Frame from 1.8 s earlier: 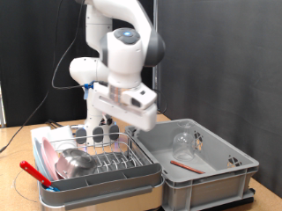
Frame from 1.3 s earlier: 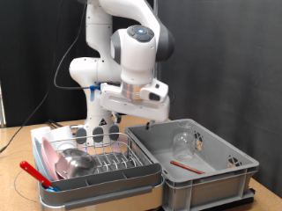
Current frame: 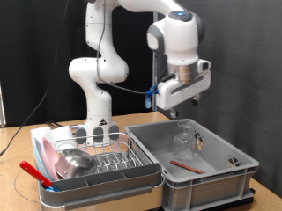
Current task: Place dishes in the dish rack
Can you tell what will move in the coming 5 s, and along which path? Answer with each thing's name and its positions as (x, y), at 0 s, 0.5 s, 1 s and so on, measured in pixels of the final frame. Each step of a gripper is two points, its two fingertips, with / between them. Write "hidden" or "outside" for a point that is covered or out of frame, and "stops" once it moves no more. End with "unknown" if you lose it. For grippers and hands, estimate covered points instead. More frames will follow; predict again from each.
robot gripper: (175, 117)/(195, 105) (189, 114)/(207, 105) (191, 119)/(207, 110) (190, 132)/(204, 123) (189, 152)/(203, 140) (189, 169)/(203, 156) (188, 178)/(201, 164) (191, 182)/(200, 168) (192, 179)/(198, 170) (194, 176)/(197, 172) (197, 172)/(200, 170)

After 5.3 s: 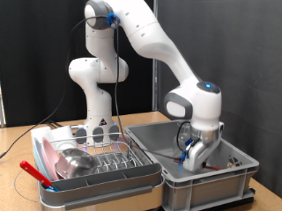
reddish-brown wooden spoon: (206, 167) (217, 149) (217, 136) (212, 128) (207, 122) (202, 116) (202, 111) (207, 105) (211, 107) (210, 107) (195, 106)
robot gripper: (201, 167)/(204, 166) (208, 149)/(211, 147) (207, 137)/(211, 134) (203, 128)/(206, 125) (198, 120)/(202, 117) (194, 112)/(197, 110) (197, 104)/(200, 102) (203, 97)/(206, 95) (210, 99)/(213, 99) (208, 100)/(212, 100) (194, 99)/(198, 99)

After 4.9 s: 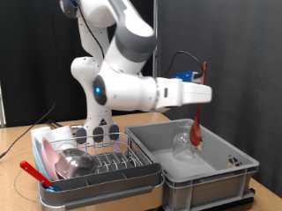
reddish-brown wooden spoon: (199, 106) (177, 106) (154, 107) (150, 110) (152, 125) (152, 144) (168, 164) (189, 179) (182, 167) stops
robot gripper: (198, 98)/(202, 98) (177, 99)/(180, 99) (157, 99)/(159, 100) (153, 102)/(155, 103) (155, 118)/(158, 119) (153, 134)/(156, 136) (150, 136)/(159, 143) (147, 133)/(162, 144) (149, 131)/(163, 141) (157, 118)/(172, 124) (161, 113)/(181, 113)

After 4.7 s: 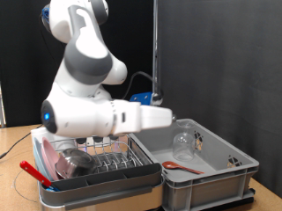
robot gripper: (160, 113)/(175, 118) (161, 113)/(184, 110) (162, 113)/(193, 103) (173, 116)/(199, 102) (181, 122)/(202, 108) (185, 132)/(202, 119) (186, 145)/(202, 133) (186, 153)/(201, 140) (185, 168)/(199, 154) (187, 179)/(200, 165) (190, 180)/(200, 170)

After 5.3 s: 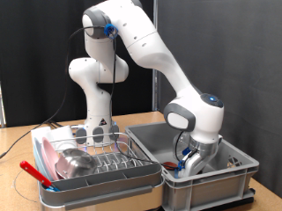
reddish-brown wooden spoon: (183, 168) (186, 169) (196, 163) (203, 149) (201, 132) (197, 126) (201, 117) (206, 108) (211, 102) (218, 105) (226, 108)
robot gripper: (192, 178)/(199, 172) (196, 175)/(198, 173) (203, 168)/(206, 166) (207, 152)/(210, 149) (204, 134)/(208, 132) (199, 129)/(203, 126) (203, 121)/(207, 119) (207, 114)/(211, 112) (212, 109)/(215, 106) (218, 111)/(222, 109) (225, 113)/(230, 112)

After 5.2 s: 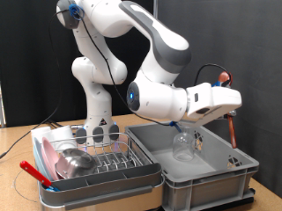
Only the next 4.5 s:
reddish-brown wooden spoon: (229, 109) (219, 105) (206, 106) (193, 107) (178, 114) (164, 122) (162, 130) (158, 141) (156, 152) (157, 160)
robot gripper: (228, 114)/(233, 113) (218, 114)/(222, 114) (204, 117)/(208, 117) (190, 120)/(194, 121) (175, 125)/(179, 126) (162, 130)/(165, 131) (159, 139)/(163, 141) (155, 152)/(159, 154) (155, 157)/(160, 162) (160, 153)/(170, 162)

